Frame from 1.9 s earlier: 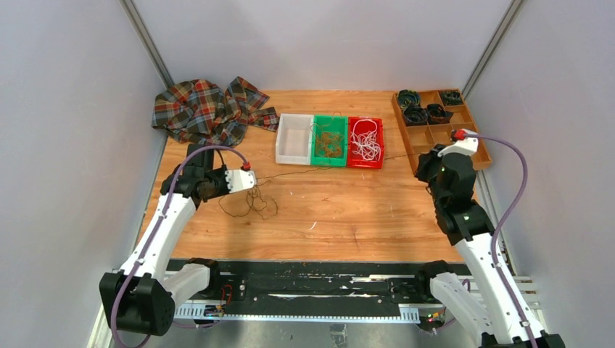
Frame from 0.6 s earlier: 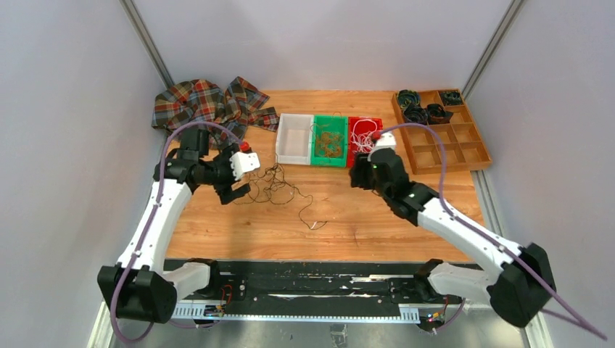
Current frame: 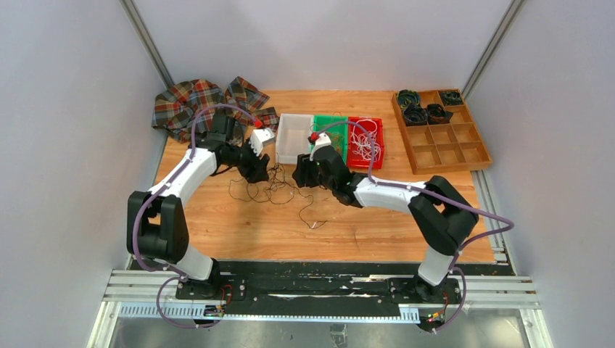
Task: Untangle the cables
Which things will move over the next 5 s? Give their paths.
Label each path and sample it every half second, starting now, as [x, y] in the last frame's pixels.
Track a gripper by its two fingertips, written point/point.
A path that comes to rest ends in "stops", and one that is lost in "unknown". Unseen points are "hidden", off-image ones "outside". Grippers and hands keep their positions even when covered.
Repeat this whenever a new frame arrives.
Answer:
tangled black cable bundle: [279, 191] [279, 191] [279, 193] [279, 194] [279, 196] [280, 194] [262, 193] [264, 205] [266, 216] [264, 215] [261, 215]
single thin black cable: [273, 188] [273, 188] [273, 190] [273, 192] [273, 194] [274, 192] [258, 189] [259, 200] [262, 210] stops
robot's left gripper: [263, 167]/[269, 178] [272, 174]/[273, 175] [272, 176]/[272, 176] [265, 175]/[271, 185] [276, 181]/[276, 181] [268, 184]/[268, 184] [249, 179]/[249, 180] [259, 189]/[259, 189] [260, 195]/[260, 195] [257, 195]/[257, 195] [254, 195]/[254, 195]
robot's right gripper: [293, 175]/[305, 172] [281, 177]/[290, 175] [287, 177]/[287, 177] [290, 183]/[290, 183] [289, 184]/[289, 184] [301, 182]/[302, 182] [329, 187]/[330, 187] [287, 169]/[298, 164] [262, 184]/[267, 181] [261, 184]/[261, 184] [296, 169]/[297, 169]

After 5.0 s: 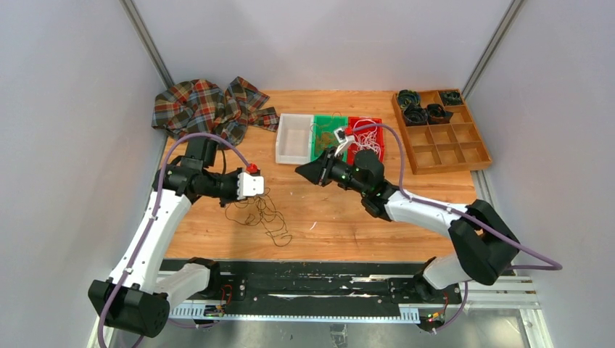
tangled black cable bundle: [260, 215] [265, 210] [265, 211] [263, 211] [256, 212] [245, 213] [254, 210] [257, 210] [262, 198] [267, 201] [271, 211]
single thin black cable: [257, 211] [261, 206] [261, 207] [260, 207] [256, 207] [248, 208] [255, 203] [256, 202] [261, 192] [264, 194] [265, 201]
robot's left gripper: [254, 195]/[254, 195] [258, 187]/[258, 188] [257, 187]/[257, 187] [258, 188]/[258, 188] [254, 188]/[254, 188] [240, 192]/[240, 192] [245, 191]/[245, 191] [247, 191]/[247, 191] [244, 190]/[244, 190] [244, 189]/[245, 203] [252, 159]/[260, 189]
robot's right gripper: [295, 170]/[297, 169] [265, 188]/[271, 186] [261, 183]/[265, 181] [259, 180]/[260, 179] [279, 172]/[280, 171] [319, 157]/[320, 157] [299, 163]/[312, 159] [261, 180]/[269, 177] [270, 173]/[271, 173] [296, 147]/[296, 147] [277, 161]/[277, 160]

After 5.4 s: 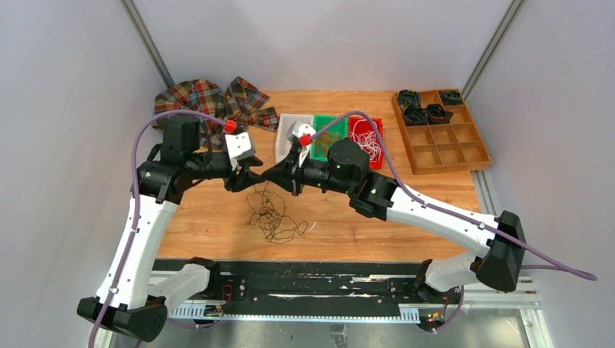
tangled black cable bundle: [274, 217] [271, 213] [269, 212] [269, 209] [269, 206] [271, 208] [297, 209] [310, 209] [318, 211] [316, 211] [313, 211]
single thin black cable: [266, 207] [262, 203] [255, 198] [255, 195] [258, 194] [261, 187] [255, 155] [238, 119] [184, 71] [227, 121] [255, 142]
robot's left gripper: [263, 164]/[267, 178] [262, 174]/[262, 174] [244, 157]/[244, 157] [240, 154]/[240, 154] [246, 154]/[246, 154] [252, 147]/[252, 147] [224, 96]/[225, 96] [175, 40]/[176, 40] [126, 6]/[126, 6] [218, 81]/[218, 81] [252, 99]/[252, 99]
robot's right gripper: [261, 175]/[262, 174] [260, 178]/[269, 167] [245, 186]/[260, 169] [241, 169]/[254, 159] [247, 161]/[262, 151] [256, 163]/[273, 154] [285, 182]/[299, 176] [306, 199]/[320, 194] [337, 202]/[352, 201] [323, 184]/[342, 180] [307, 173]/[325, 166]

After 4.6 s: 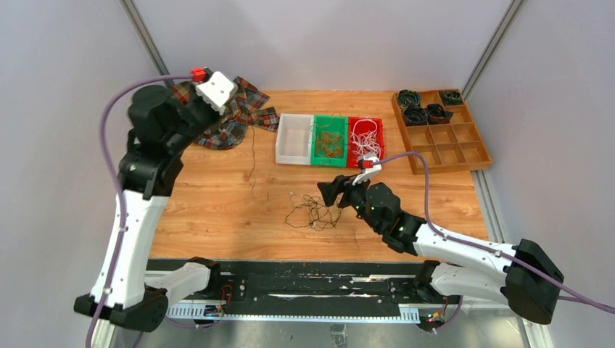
single thin black cable: [252, 148] [257, 139] [272, 106] [285, 92] [288, 104] [292, 114] [295, 121] [296, 136] stops
robot's left gripper: [234, 94]/[234, 94] [254, 94]/[254, 95] [271, 63]/[271, 64] [279, 45]/[279, 46] [294, 66]/[294, 66] [294, 68]/[294, 68] [299, 68]/[299, 68] [300, 108]/[300, 108] [298, 116]/[298, 117] [286, 117]/[287, 117] [284, 126]/[284, 126]
robot's right gripper: [319, 182]/[337, 177] [307, 171]/[325, 165] [290, 145]/[305, 143] [287, 128]/[300, 128] [307, 129]/[320, 130] [313, 134]/[326, 135] [319, 136]/[332, 136] [333, 137]/[346, 138] [341, 139]/[354, 140] [337, 139]/[350, 141] [326, 132]/[335, 134]

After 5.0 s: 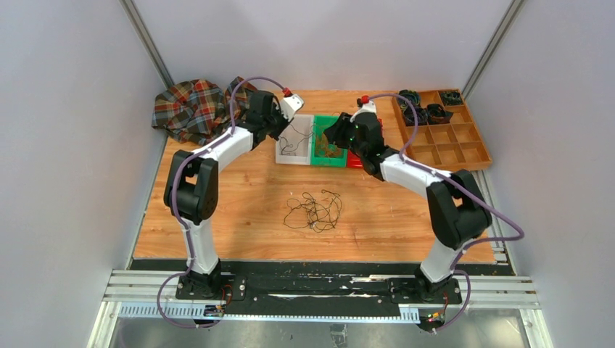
single thin black cable: [295, 140] [292, 142] [291, 144] [292, 144] [293, 144] [295, 146] [295, 147] [293, 149] stops
robot's left gripper: [283, 126]/[283, 126] [277, 122]/[277, 122] [282, 122]/[282, 122] [297, 124]/[297, 124] [290, 128]/[290, 128] [287, 120]/[297, 134] [282, 107]/[291, 130] [287, 110]/[294, 133] [260, 110]/[273, 129] [240, 120]/[256, 135] [233, 123]/[250, 137]
robot's right gripper: [325, 131]/[333, 133] [292, 128]/[295, 128] [292, 134]/[296, 134] [294, 141]/[297, 141] [314, 139]/[323, 140] [332, 152]/[341, 152] [340, 154]/[349, 155] [342, 156]/[351, 157] [294, 165]/[303, 157] [266, 177]/[269, 164] [272, 178]/[272, 177]

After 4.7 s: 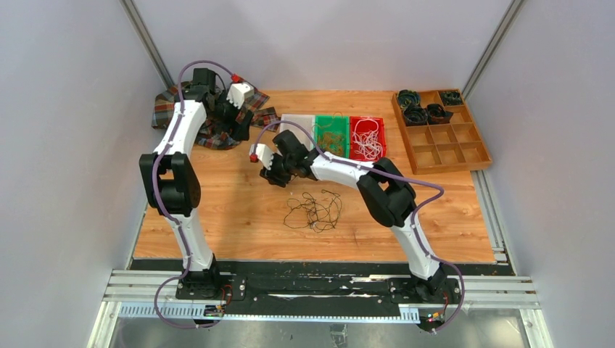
tangled black cable bundle: [313, 211] [313, 211] [313, 211] [313, 211] [313, 211] [313, 211] [313, 211] [313, 211] [313, 211] [309, 206] [294, 194]
single thin black cable: [288, 154] [293, 147] [297, 141] [297, 143] [297, 144] [296, 142] [296, 140] [298, 142] [299, 143] [299, 143] hidden
robot's left gripper: [233, 124]/[249, 138] [233, 122]/[250, 135] [236, 122]/[253, 135] [237, 123]/[253, 136] [235, 125]/[252, 138] [232, 126]/[249, 141] [269, 170]/[275, 192] [288, 187]/[291, 208] [293, 190]/[297, 205] [291, 191]/[291, 191] [285, 169]/[285, 169]
robot's right gripper: [270, 183]/[272, 174] [273, 164]/[273, 163] [287, 133]/[288, 133] [292, 134]/[293, 134] [290, 136]/[297, 131] [292, 127]/[305, 117] [321, 178]/[335, 169] [337, 177]/[350, 172] [342, 175]/[353, 171] [339, 172]/[352, 166] [303, 185]/[316, 171]

